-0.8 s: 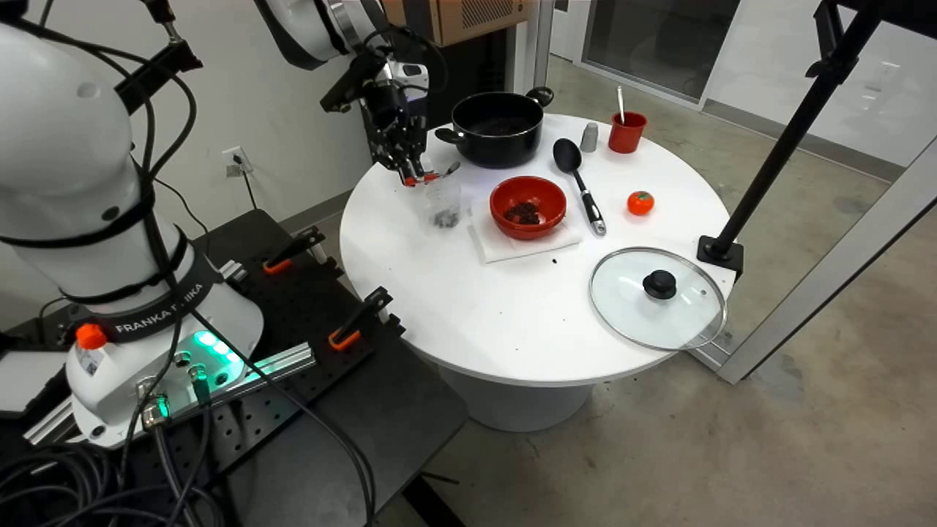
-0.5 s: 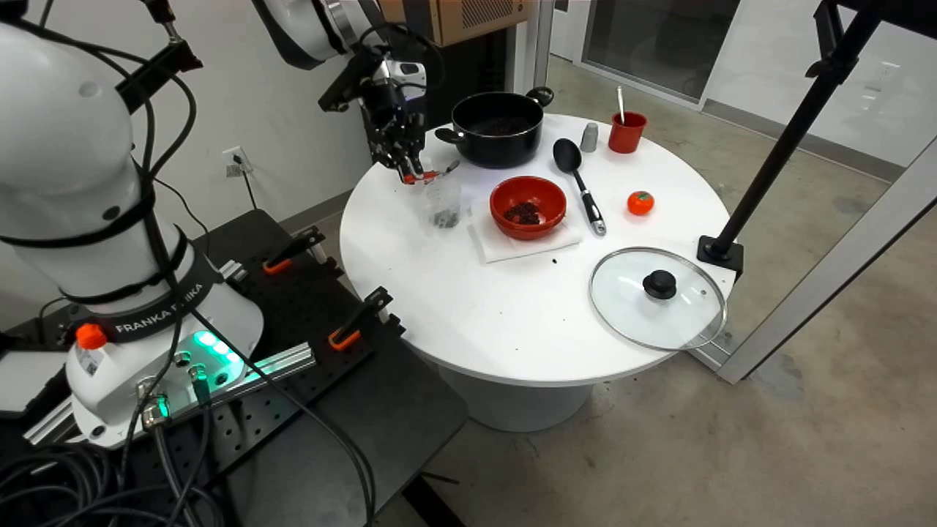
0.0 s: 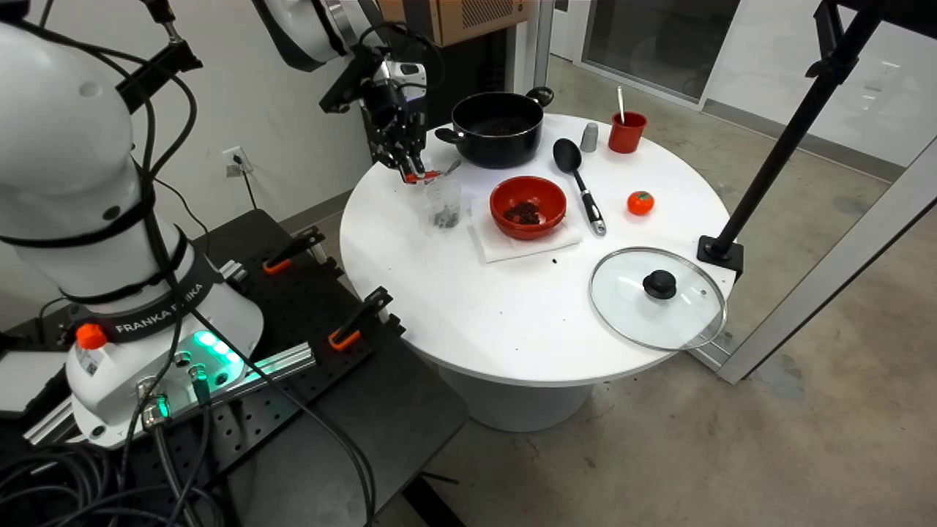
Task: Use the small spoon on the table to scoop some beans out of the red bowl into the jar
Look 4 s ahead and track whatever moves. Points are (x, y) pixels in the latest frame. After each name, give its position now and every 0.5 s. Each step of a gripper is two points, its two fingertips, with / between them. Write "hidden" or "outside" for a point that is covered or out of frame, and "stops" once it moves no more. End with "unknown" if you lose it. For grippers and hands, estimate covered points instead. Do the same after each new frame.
small metal spoon with red handle: (433, 173) (437, 174) (470, 206) (504, 240) (529, 269) (544, 282) (550, 286) stops
gripper: (423, 176)/(416, 182) (426, 178)/(419, 184) (455, 201)/(447, 203) (484, 261)/(476, 258) (510, 298)/(502, 294) (530, 315)/(521, 312) (537, 317)/(528, 314) (547, 316)/(532, 312) (565, 309)/(526, 297)

